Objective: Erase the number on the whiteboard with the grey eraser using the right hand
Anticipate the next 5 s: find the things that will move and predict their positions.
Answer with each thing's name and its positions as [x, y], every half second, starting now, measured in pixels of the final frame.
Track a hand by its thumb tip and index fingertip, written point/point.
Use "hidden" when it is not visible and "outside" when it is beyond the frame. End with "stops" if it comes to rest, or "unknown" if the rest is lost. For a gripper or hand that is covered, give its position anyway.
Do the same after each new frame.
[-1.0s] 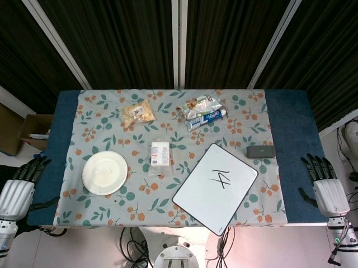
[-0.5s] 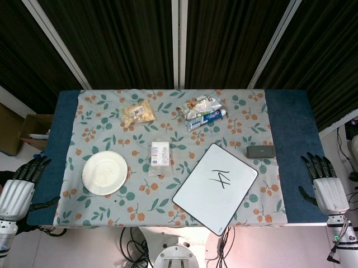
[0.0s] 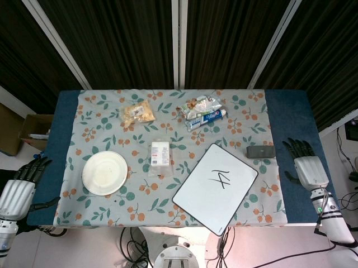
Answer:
grey eraser: [261, 152] [261, 152] [261, 152] [261, 152] [260, 149] [238, 169] [228, 186] [228, 182] [222, 169] [220, 160] [226, 175]
right robot hand: [285, 171]/[282, 142] [267, 163]/[261, 136] [261, 160]/[254, 137] [259, 158]/[255, 143] [258, 156]/[254, 141] [238, 176]/[230, 161] [229, 193]/[219, 178] [229, 189]/[218, 175] [223, 176]/[214, 162] [220, 167]/[212, 154] [226, 182]/[217, 168]

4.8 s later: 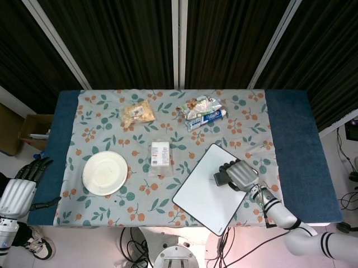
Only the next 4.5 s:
grey eraser: [229, 176] [221, 173] [215, 171] [217, 177] [219, 194] [216, 175] [233, 155] [251, 152] [261, 152] [261, 153]
right robot hand: [229, 183]/[220, 169] [222, 181]/[212, 167] [215, 178]/[206, 164] [217, 184]/[207, 170] [221, 201]/[209, 188] [216, 182]/[206, 168] [232, 163]/[226, 148] [249, 158]/[244, 144] [259, 160]/[253, 139] [260, 162]/[251, 133]

